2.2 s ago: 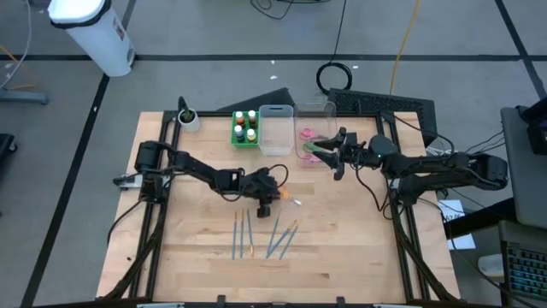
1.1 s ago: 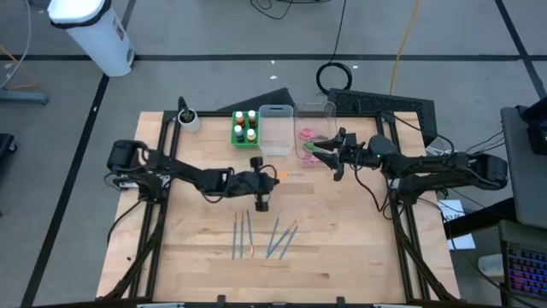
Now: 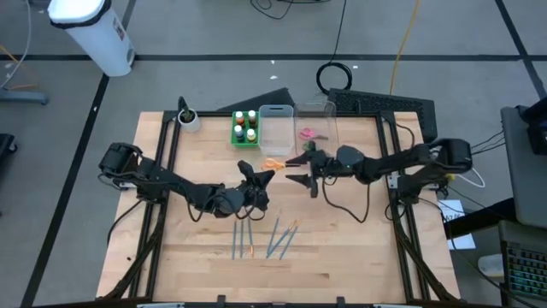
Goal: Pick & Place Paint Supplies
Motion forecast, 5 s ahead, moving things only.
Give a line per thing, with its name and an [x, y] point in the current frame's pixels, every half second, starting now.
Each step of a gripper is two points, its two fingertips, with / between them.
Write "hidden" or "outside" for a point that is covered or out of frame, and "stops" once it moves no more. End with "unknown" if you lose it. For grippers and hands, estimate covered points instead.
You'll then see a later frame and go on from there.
orange scissors: [279, 165] [280, 165] [280, 164] [286, 159] [307, 141] [319, 135] [318, 140] stops
robot's left gripper: [274, 171]/[274, 172] [274, 172]/[274, 172] [274, 172]/[274, 172] [277, 178]/[278, 179] [273, 167]/[277, 175] [273, 165]/[279, 177] [263, 174]/[268, 185] [231, 204]/[241, 211] [227, 210]/[237, 215] [232, 212]/[233, 212] [233, 211]/[233, 211]
robot's right gripper: [286, 175]/[286, 162] [276, 169]/[276, 159] [276, 167]/[276, 163] [279, 166]/[279, 165] [303, 132]/[303, 131] [317, 131]/[320, 129] [316, 133]/[322, 126] [317, 144]/[321, 136] [314, 159]/[317, 150] [313, 170]/[315, 161] [313, 172]/[315, 162]

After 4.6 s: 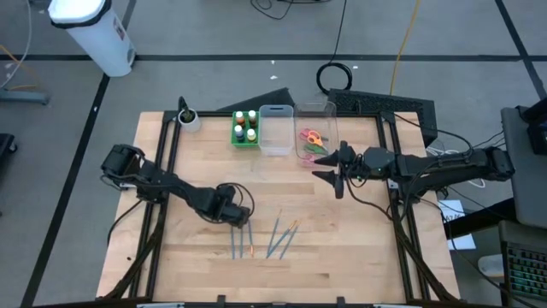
blue paintbrush: [232, 235] [232, 234] hidden hidden [272, 117] [270, 123] [269, 128] stops
robot's left gripper: [232, 212]/[232, 213] [234, 209]/[234, 209] [258, 182]/[258, 182] [272, 129]/[272, 129] [276, 99]/[276, 99] [275, 108]/[280, 113] [258, 150]/[266, 159] [241, 200]/[251, 208] [235, 206]/[246, 212] [236, 208]/[246, 214] [237, 209]/[240, 210]
robot's right gripper: [313, 171]/[315, 162] [313, 170]/[315, 161] [311, 168]/[313, 158] [309, 158]/[312, 148] [311, 151]/[314, 141] [310, 152]/[314, 143] [312, 159]/[315, 149] [317, 164]/[319, 153] stops

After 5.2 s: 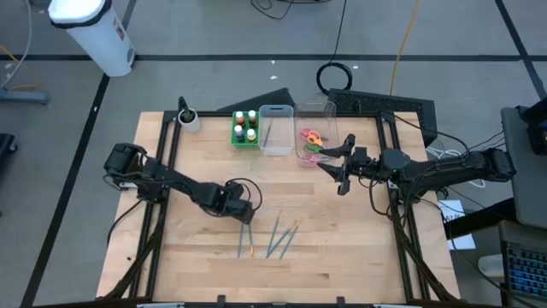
blue paintbrush: [242, 234] [242, 234] [242, 234] [242, 234] [242, 234] [243, 234] [234, 231] [238, 219] [244, 200] [264, 143] [275, 126]
robot's left gripper: [239, 207]/[241, 208] [241, 196]/[248, 201] [250, 202]/[257, 210] [236, 206]/[244, 212] [234, 209]/[243, 214] [233, 211]/[241, 215] [242, 214]/[242, 214] [247, 202]/[247, 202] [261, 178]/[261, 178] [281, 113]/[281, 113] [283, 107]/[283, 107]

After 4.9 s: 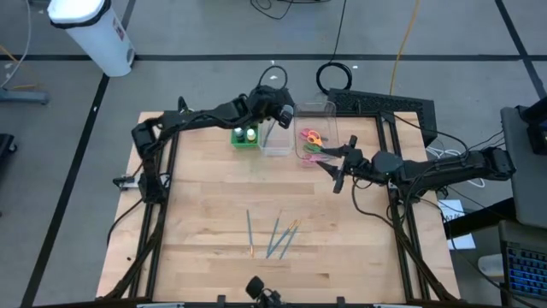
blue paintbrush: [273, 124] [280, 132] [279, 139] stops
blue paintbrush: [274, 232] [274, 232] [274, 232] [274, 232] [274, 232] [271, 227] [266, 219] [262, 214] stops
blue paintbrush: [282, 239] [282, 239] [282, 239] [282, 239] [282, 239] [276, 231] [268, 220] [263, 215] stops
blue paintbrush: [291, 239] [291, 239] [291, 239] [291, 239] [291, 239] [287, 236] [284, 229] [288, 218] [292, 210] [293, 188] [290, 167]
robot's left gripper: [283, 104]/[283, 104] [282, 109]/[286, 112] [271, 124]/[277, 133] [258, 171]/[263, 181] [256, 178]/[261, 187] [256, 174]/[261, 184] [256, 174]/[261, 184] [258, 174]/[263, 183] [268, 171]/[272, 182] [275, 167]/[278, 180] [285, 165]/[287, 179]
robot's right gripper: [317, 160]/[321, 150] [317, 160]/[321, 150] [312, 182]/[313, 171] [303, 224]/[301, 213] [301, 225]/[299, 216] [310, 227]/[310, 225] [312, 230]/[312, 230] [306, 217]/[306, 217] [305, 207]/[305, 207] [304, 187]/[304, 187] [301, 175]/[301, 175]

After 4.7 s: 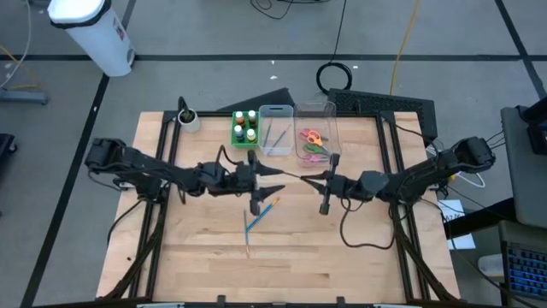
blue paintbrush: [292, 175] [288, 162] [284, 149] [281, 138] [278, 136] [278, 134] stops
robot's left gripper: [283, 171]/[284, 185] [284, 159]/[287, 172] [286, 155]/[286, 159] [276, 126]/[276, 127] [271, 121]/[272, 121] [275, 126]/[281, 131] [281, 134]/[287, 145] [279, 184]/[282, 197] [274, 192]/[280, 203] [273, 197]/[276, 202] [282, 196]/[282, 197]
robot's right gripper: [302, 178]/[302, 178] [301, 175]/[301, 175] [301, 167]/[301, 167] [301, 167]/[302, 162] [301, 161]/[305, 153] [300, 164]/[303, 156] [300, 165]/[303, 157] [299, 167]/[302, 159] [298, 172]/[300, 164] stops

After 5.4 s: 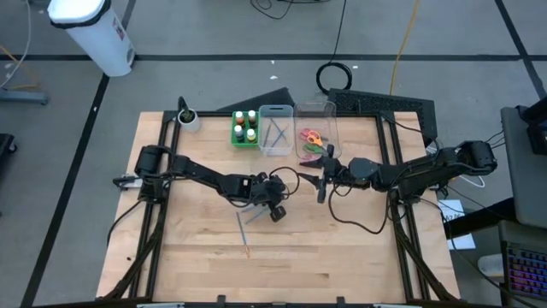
blue paintbrush: [262, 204] [262, 205] [261, 205] [261, 206] [262, 206] [262, 204] [268, 193] [285, 183] stops
robot's left gripper: [284, 197]/[284, 197] [283, 192]/[286, 197] [277, 201]/[280, 208] [281, 200]/[283, 206] [281, 194]/[283, 201] [279, 198]/[279, 199] [285, 182]/[285, 182] [296, 177]/[296, 177] [296, 176]/[296, 176] [296, 177]/[296, 177] [276, 152]/[279, 159]
robot's right gripper: [298, 172]/[300, 164] [298, 172]/[300, 164] [298, 172]/[300, 164] [298, 172]/[300, 165] [298, 173]/[300, 165] [298, 173]/[300, 165] [298, 173]/[300, 165] [295, 181]/[296, 170] [281, 188]/[282, 174] [281, 184]/[281, 182] [281, 187]/[281, 186]

